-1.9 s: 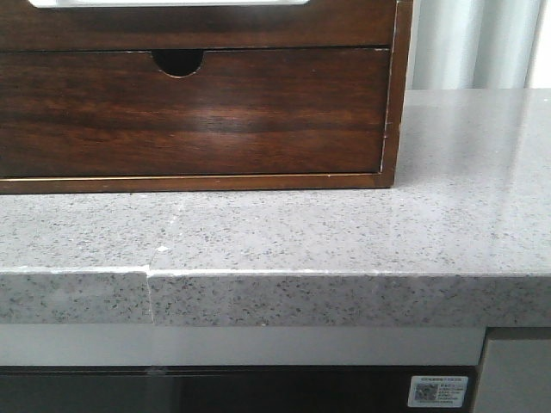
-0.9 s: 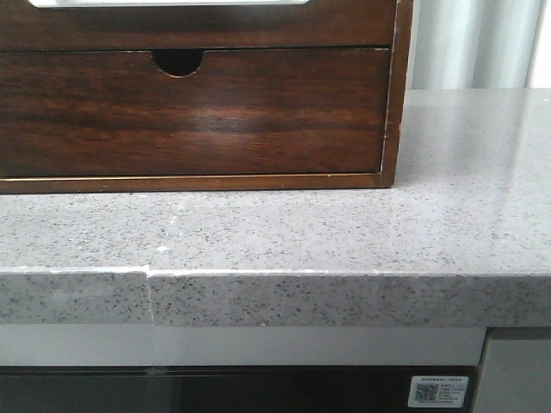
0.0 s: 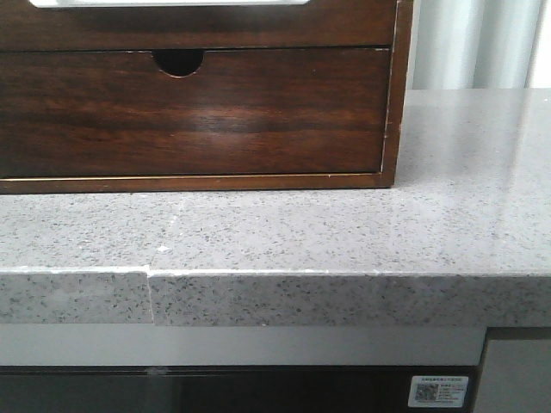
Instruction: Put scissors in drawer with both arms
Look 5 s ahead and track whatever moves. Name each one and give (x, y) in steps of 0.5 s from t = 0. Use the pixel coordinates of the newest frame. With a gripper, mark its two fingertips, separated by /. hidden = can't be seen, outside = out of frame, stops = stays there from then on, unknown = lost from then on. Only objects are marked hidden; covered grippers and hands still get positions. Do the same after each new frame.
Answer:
dark wooden drawer with white handle: (195, 24) (195, 24) (195, 24) (195, 24) (195, 24) (195, 24) (195, 24) (195, 24) (195, 24) (197, 23) (212, 29)
left gripper: outside outside outside outside outside outside (20, 62)/(17, 71) (68, 38)/(65, 46) (99, 17)/(96, 25) (102, 6)/(99, 14) outside

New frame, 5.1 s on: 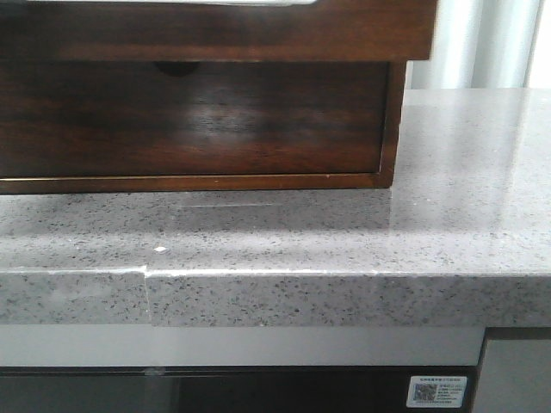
dark wooden drawer with white handle: (216, 30) (232, 39) (234, 45) stops

